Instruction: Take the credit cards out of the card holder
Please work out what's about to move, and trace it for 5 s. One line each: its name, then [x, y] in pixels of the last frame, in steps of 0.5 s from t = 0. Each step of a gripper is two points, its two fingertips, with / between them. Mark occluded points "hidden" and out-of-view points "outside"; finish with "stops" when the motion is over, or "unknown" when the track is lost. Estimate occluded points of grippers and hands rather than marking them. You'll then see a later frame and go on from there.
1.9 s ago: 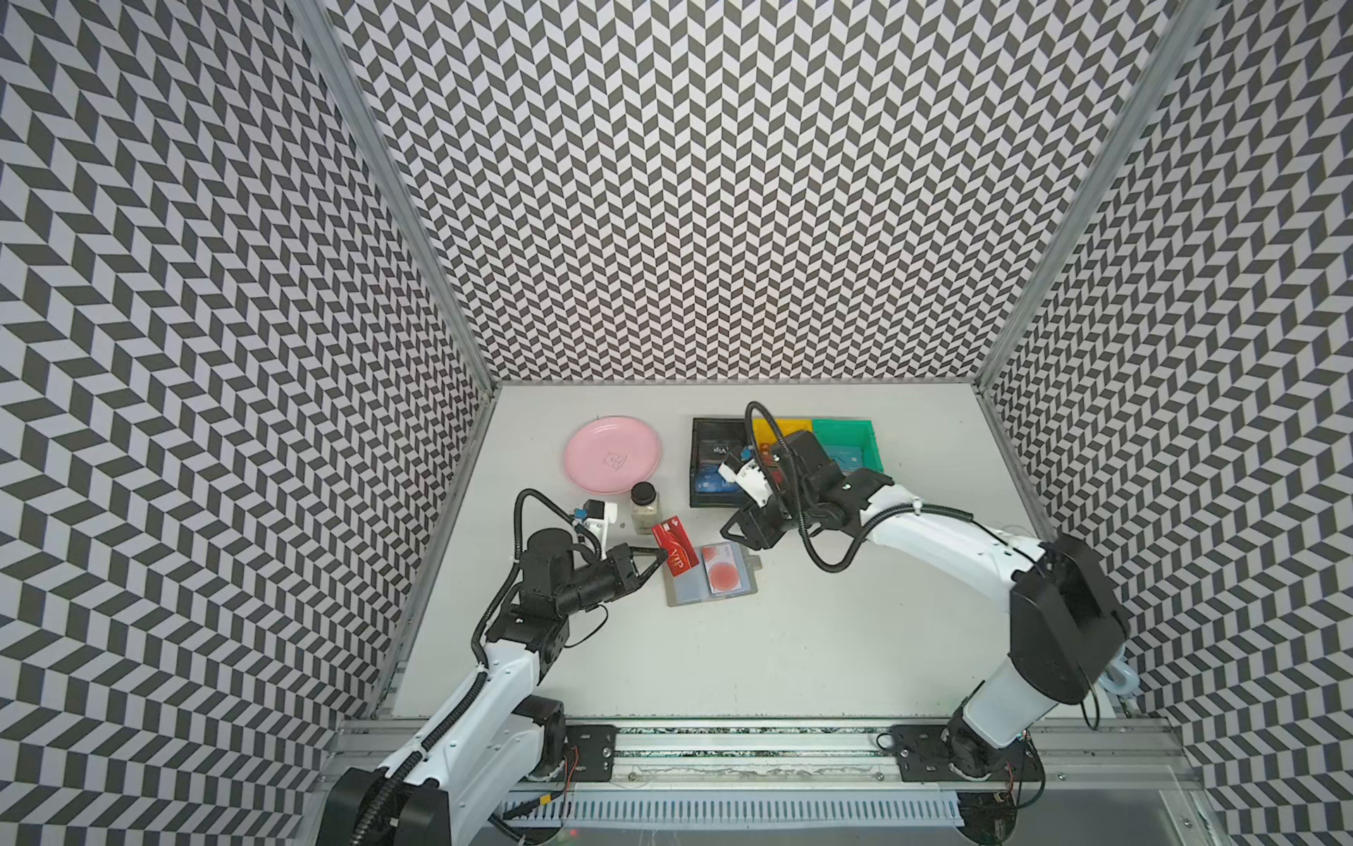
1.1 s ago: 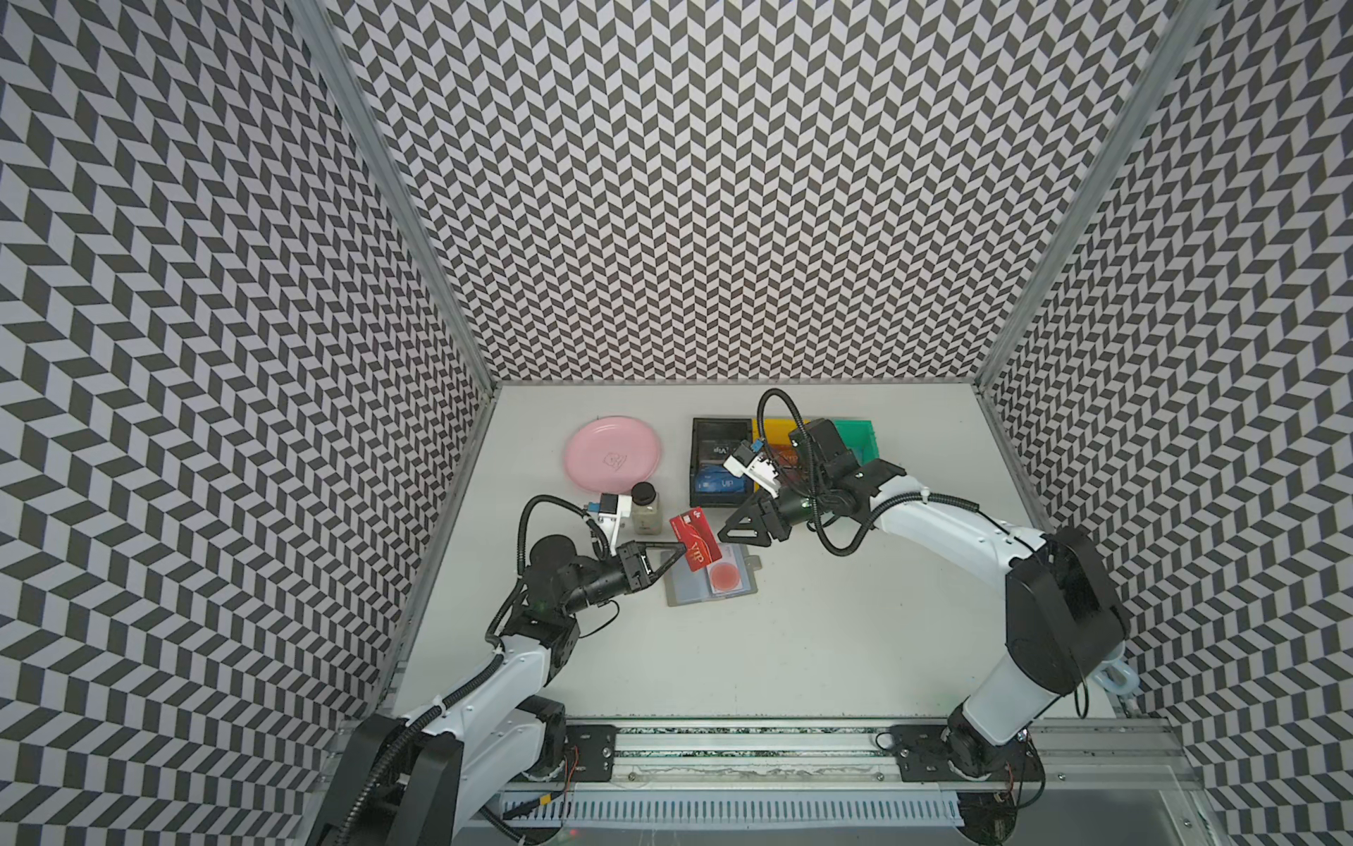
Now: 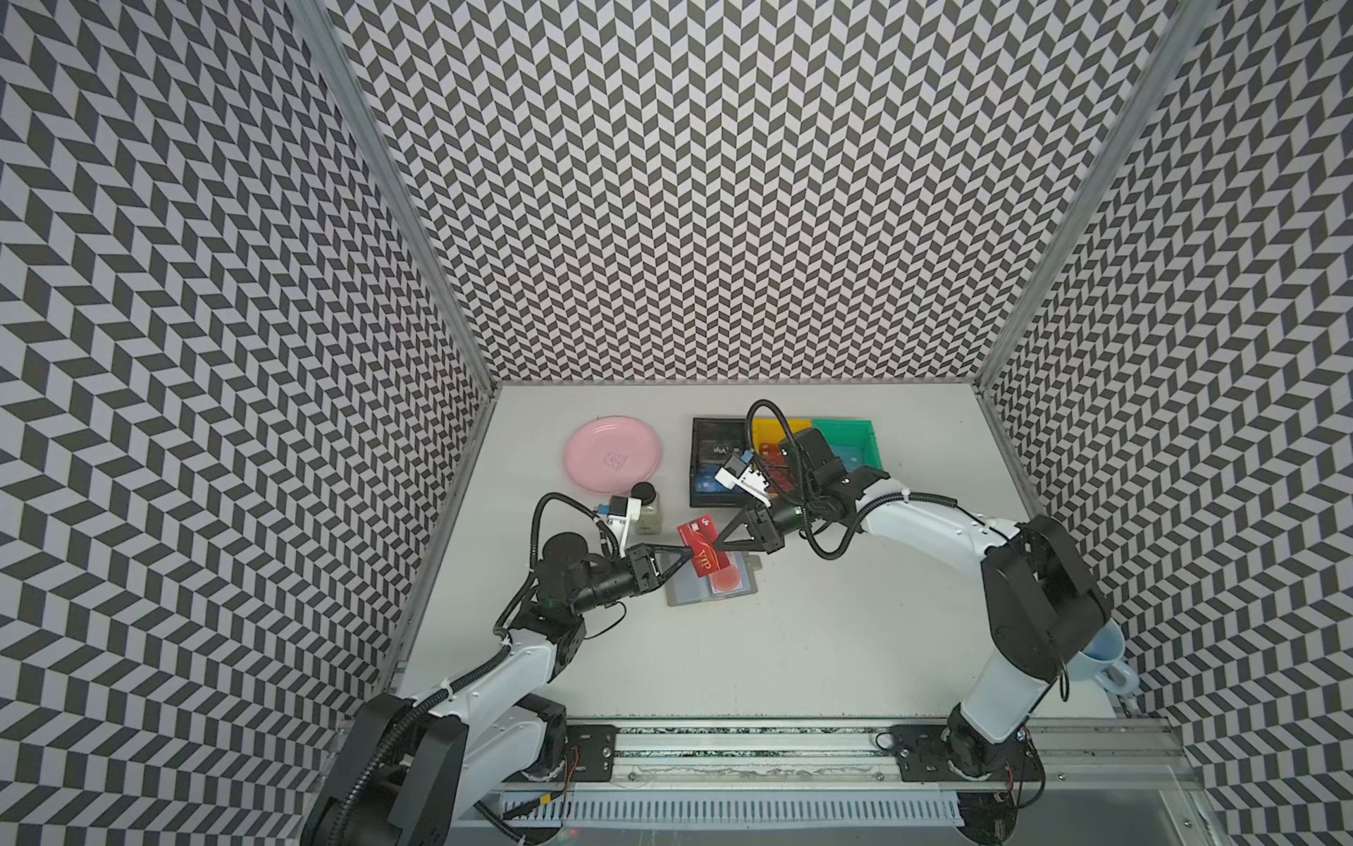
red credit card: [704, 546] [712, 533] [759, 497] [773, 484] stops
right gripper: [712, 541]/[717, 546] [723, 529]/[727, 533] [767, 493]/[774, 497] [782, 480]/[788, 484] [791, 470]/[797, 474] [786, 480]/[793, 484] [782, 484]/[792, 490] [779, 481]/[794, 487] [782, 481]/[799, 488] [760, 514]/[778, 525] [734, 551]/[750, 561]

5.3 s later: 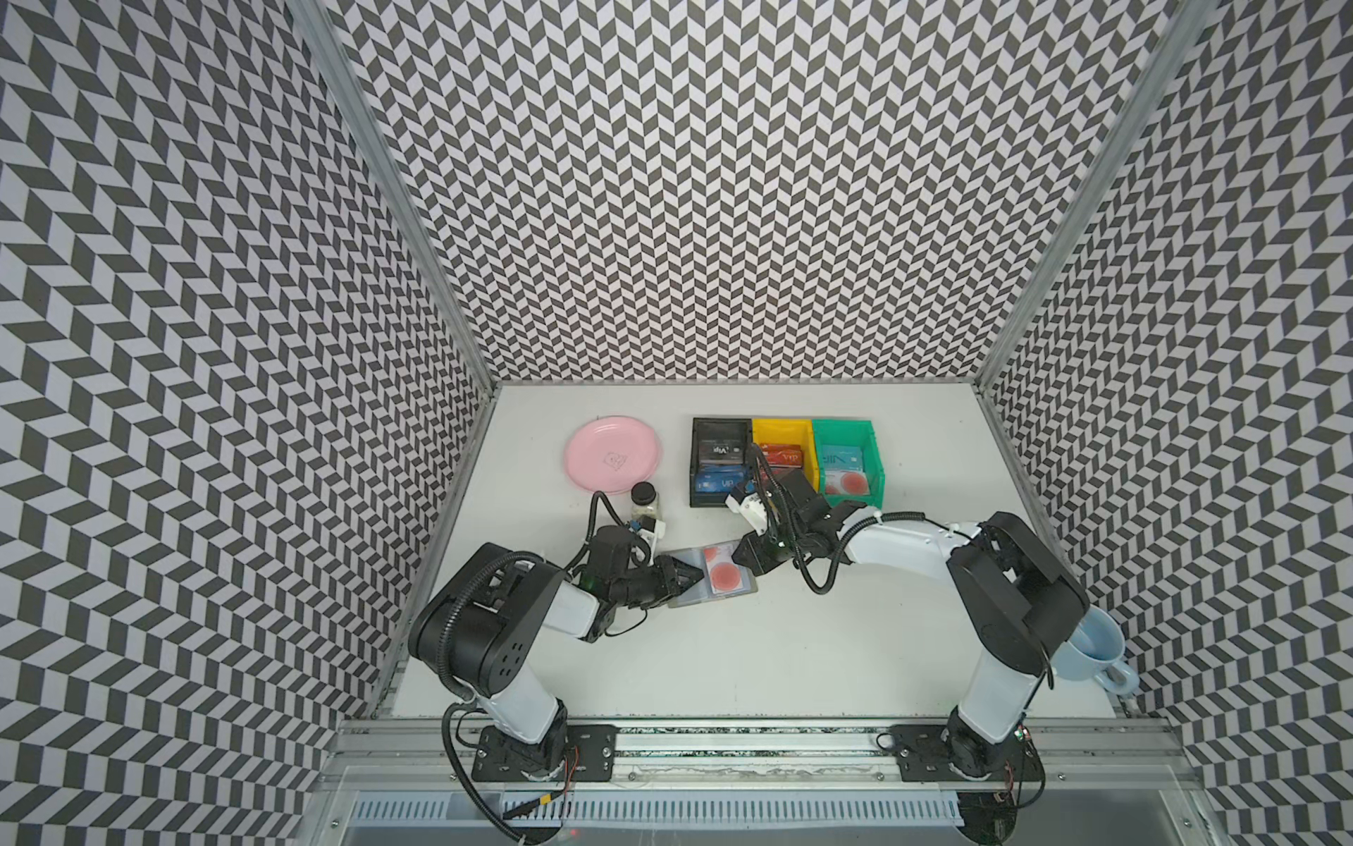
white card with red circles: [723, 571] [722, 571] [721, 571] [721, 571] [721, 571] [721, 571] [717, 571] [705, 568] [695, 561] [701, 555] [721, 545]

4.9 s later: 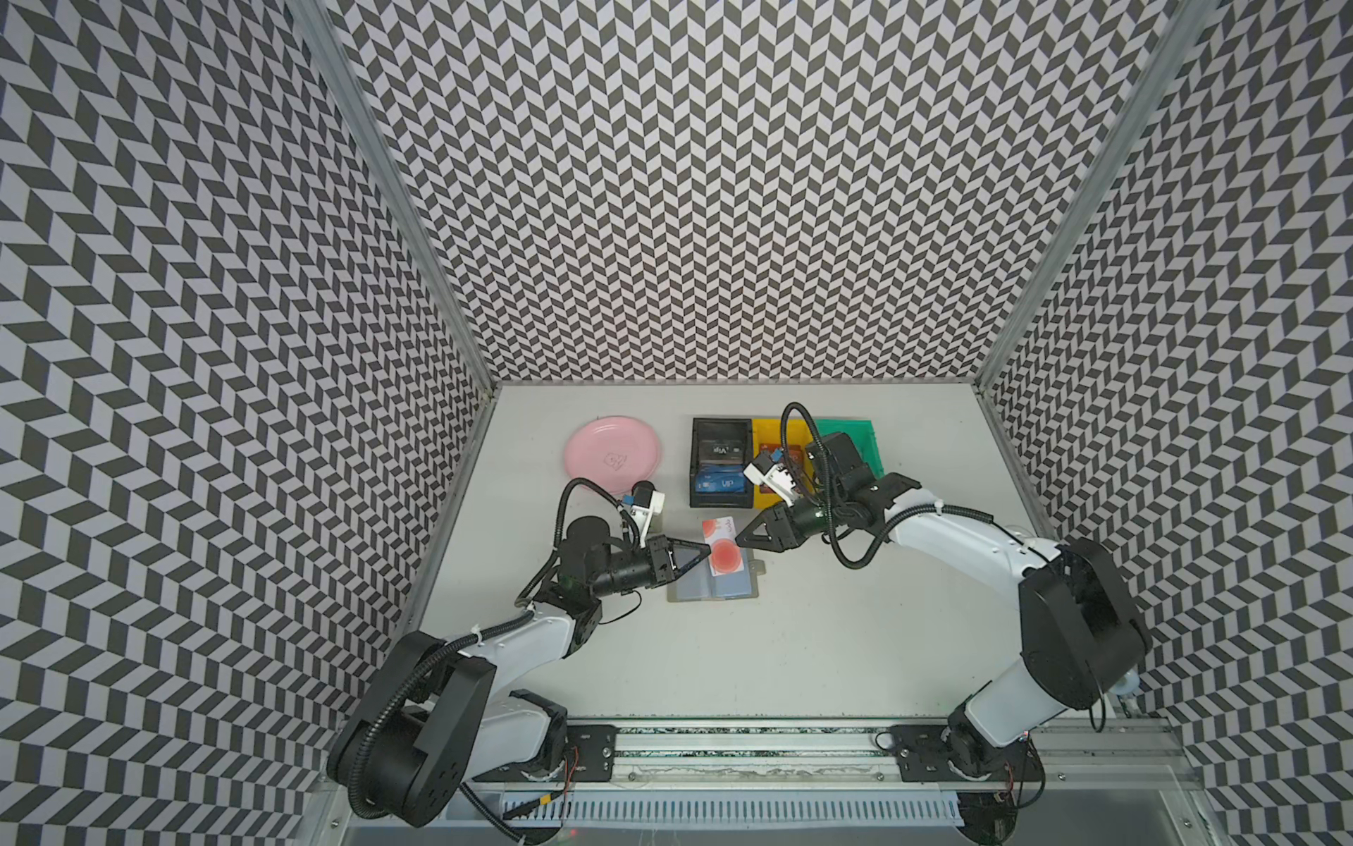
white card with red circles: [721, 546] [723, 541] [727, 541] [727, 544] [758, 526] [841, 486] [858, 463] [849, 472] stops
right gripper: [736, 539]/[751, 548] [734, 541]/[746, 548] [734, 546]/[740, 550] [734, 548]/[738, 552] [764, 531]/[769, 535] [846, 497]/[852, 501] [867, 468]/[872, 472] [860, 472]/[866, 476] [855, 483]/[862, 487] [849, 483]/[858, 488] [844, 475]/[858, 481]

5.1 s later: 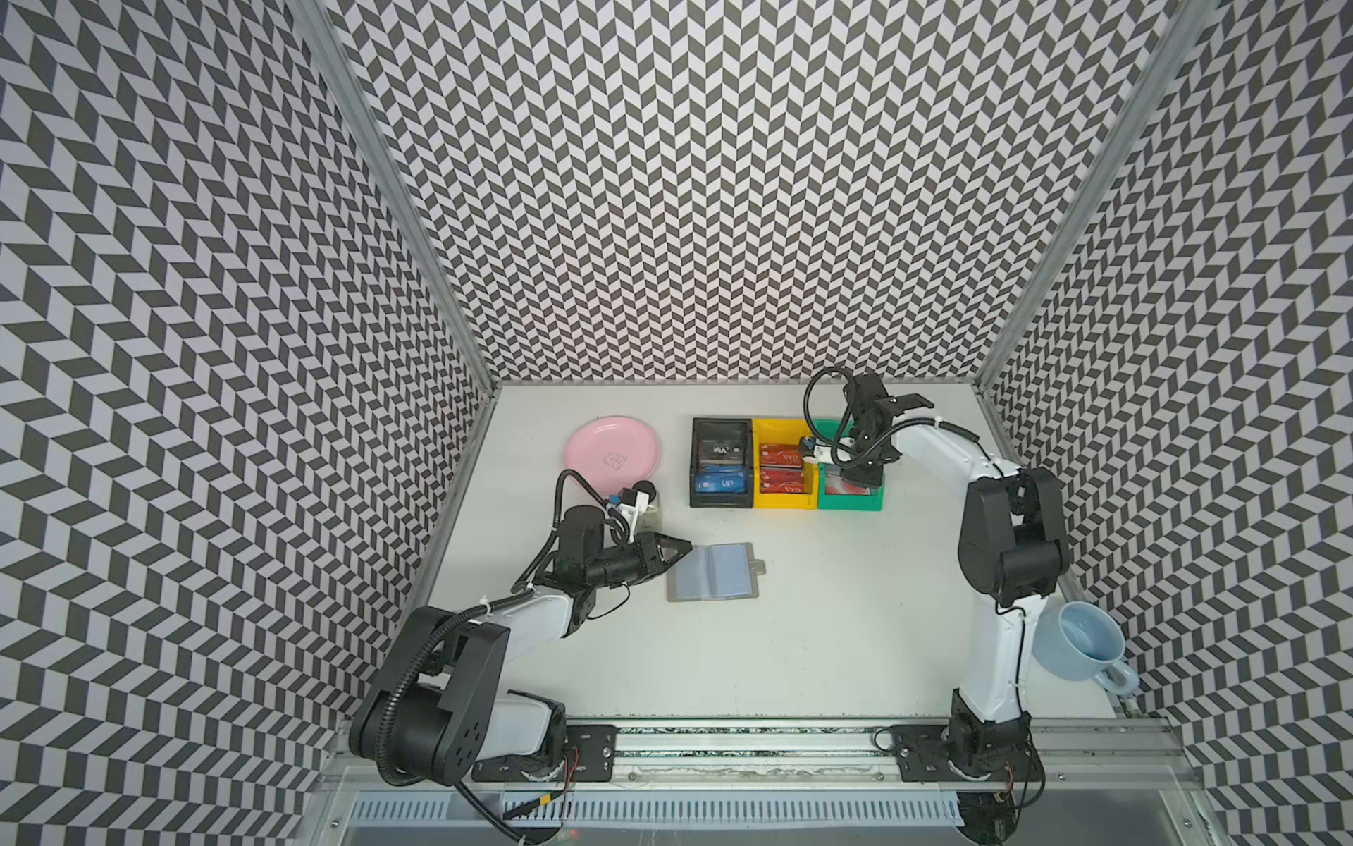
left gripper: [693, 541]/[691, 550] [693, 544]/[693, 550] [693, 544]/[693, 550] [693, 544]/[693, 550] [693, 542]/[693, 549] [691, 539]/[691, 546] [689, 537]/[689, 546] [688, 536]/[688, 544] [677, 524]/[674, 538] [645, 510]/[639, 552] [598, 504]/[607, 558]
right gripper: [843, 474]/[858, 480] [842, 469]/[861, 477] [846, 464]/[863, 472] [846, 461]/[863, 468] [850, 477]/[866, 482] [855, 484]/[870, 488] [851, 487]/[866, 489] [848, 478]/[865, 481] [854, 481]/[875, 494] [871, 498]/[892, 533] [876, 506]/[888, 553]

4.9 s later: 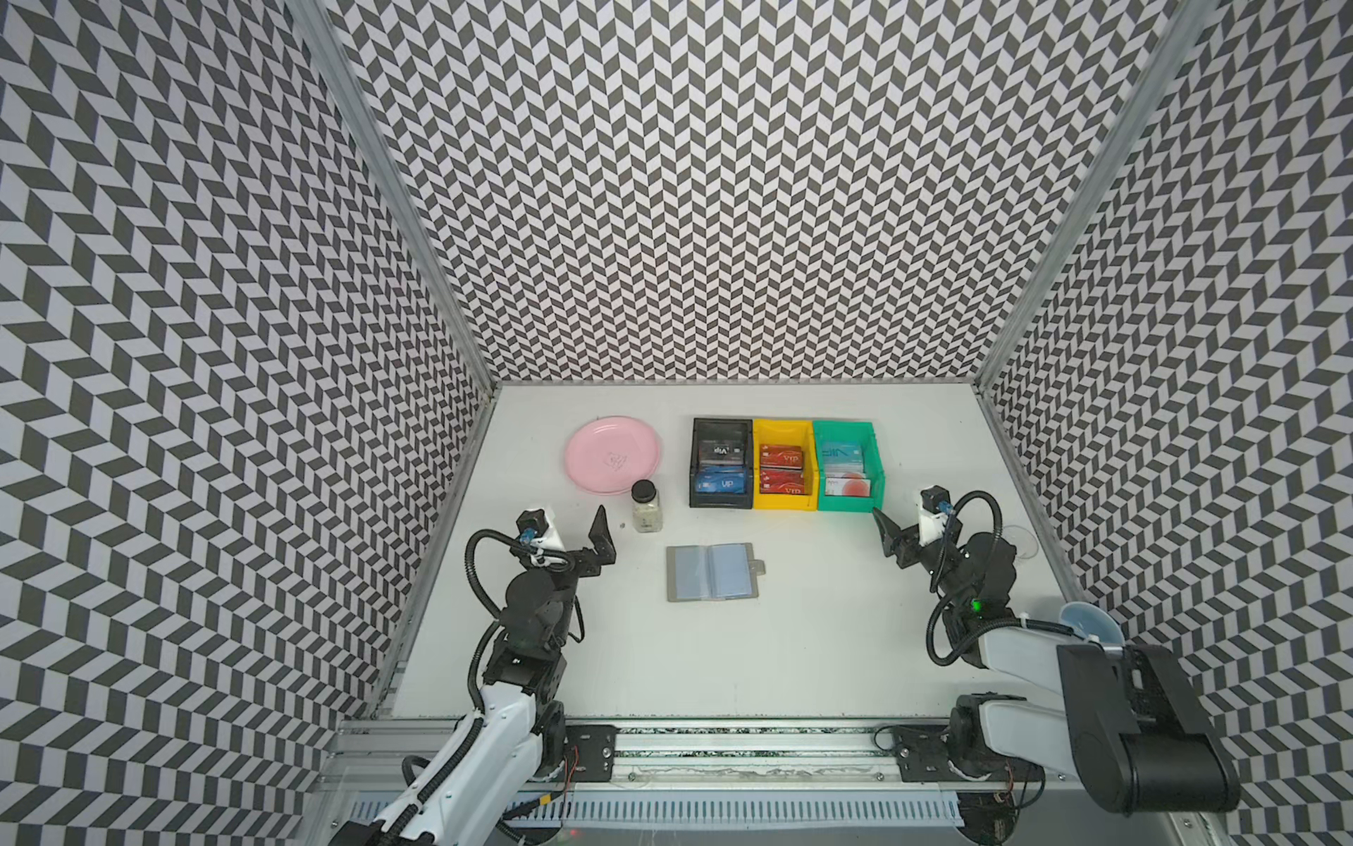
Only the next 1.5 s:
left gripper: [600, 503]/[609, 558] [586, 505]/[594, 556] [592, 480]/[598, 529] [592, 476]/[598, 527]

